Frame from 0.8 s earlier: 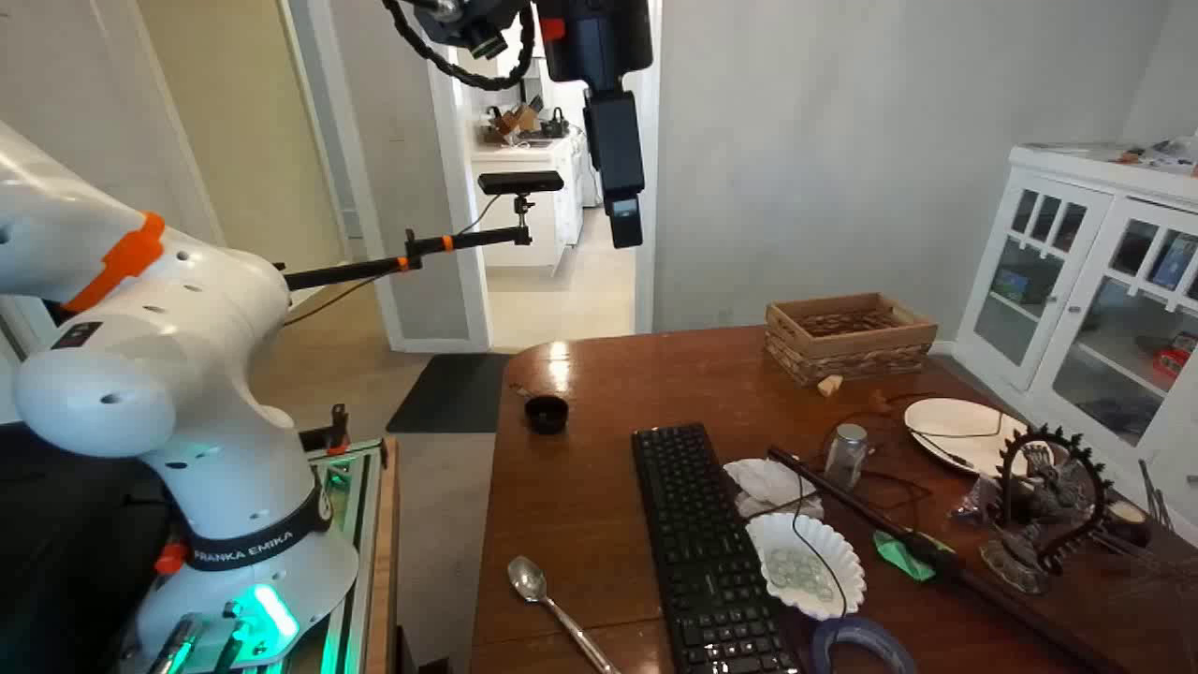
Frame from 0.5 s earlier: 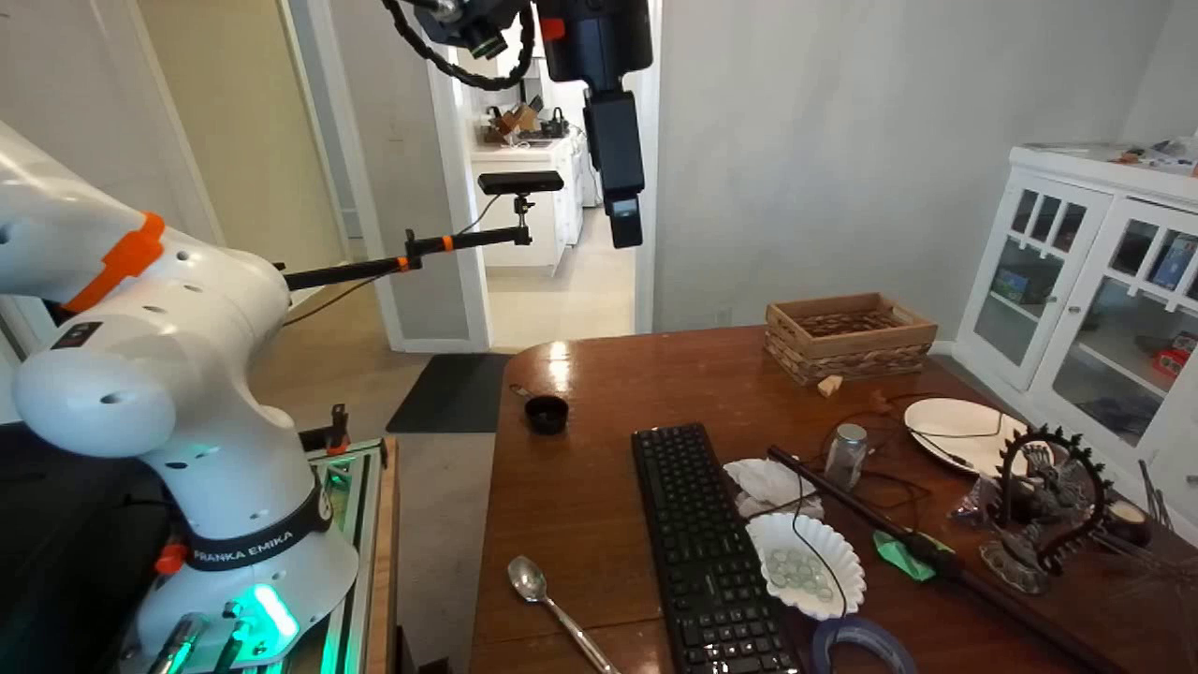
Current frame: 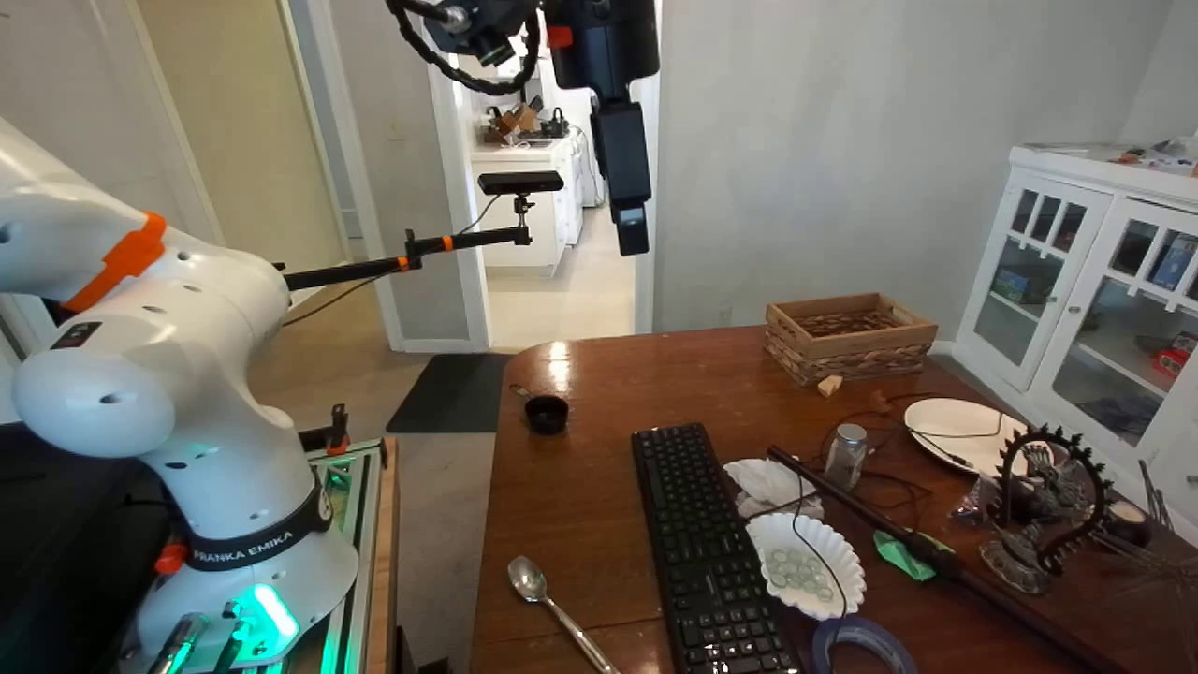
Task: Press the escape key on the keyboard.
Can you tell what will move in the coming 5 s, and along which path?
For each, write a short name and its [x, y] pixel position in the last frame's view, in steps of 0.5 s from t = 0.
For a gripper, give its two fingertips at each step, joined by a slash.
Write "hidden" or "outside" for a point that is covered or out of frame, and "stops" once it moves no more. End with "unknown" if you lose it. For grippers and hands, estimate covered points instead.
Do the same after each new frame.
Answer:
gripper: [637, 255]/[626, 226] [670, 335]/[659, 305] [660, 365]/[658, 358] [666, 383]/[666, 383] [687, 412]/[687, 411] [698, 389]/[698, 389] [695, 387]/[695, 386] [695, 386]/[695, 386] [687, 392]/[687, 391] [692, 397]/[692, 397] [700, 403]/[700, 403]

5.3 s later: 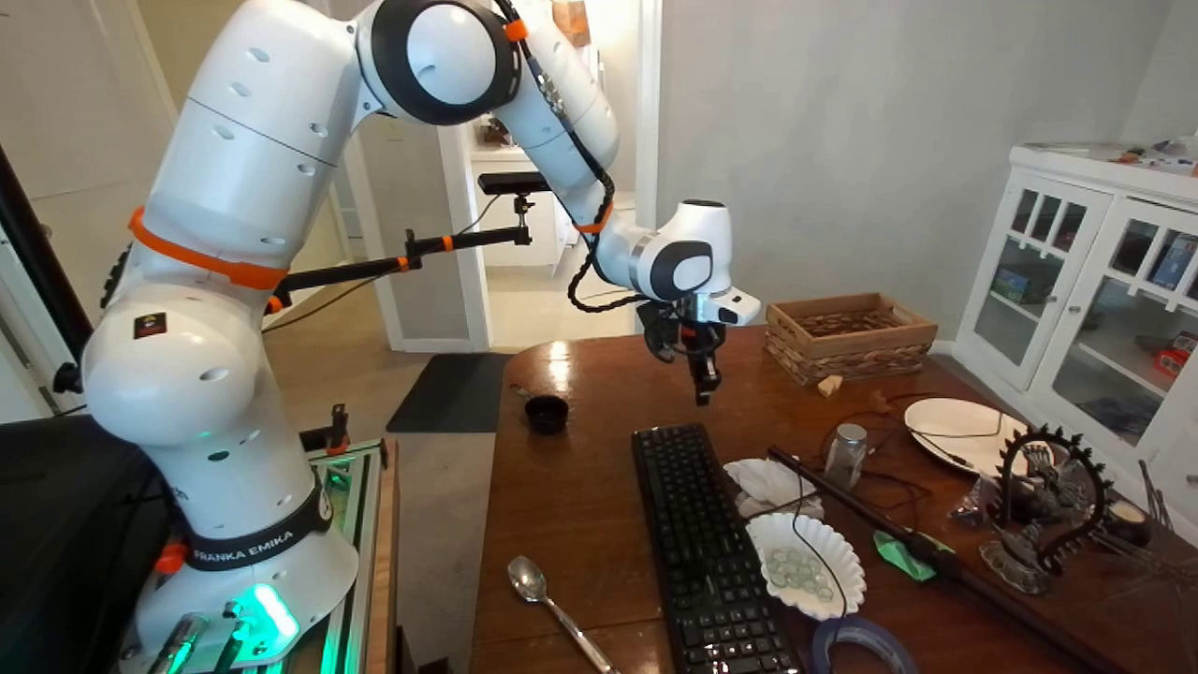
gripper: [703, 404]/[703, 404] [702, 405]/[702, 405] [697, 415]/[697, 415] [694, 418]/[694, 417] [695, 421]/[695, 420] [698, 425]/[698, 425] [698, 425]/[698, 424] [697, 427]/[697, 427] [696, 422]/[695, 422] [691, 386]/[690, 385] [677, 374]/[669, 362]

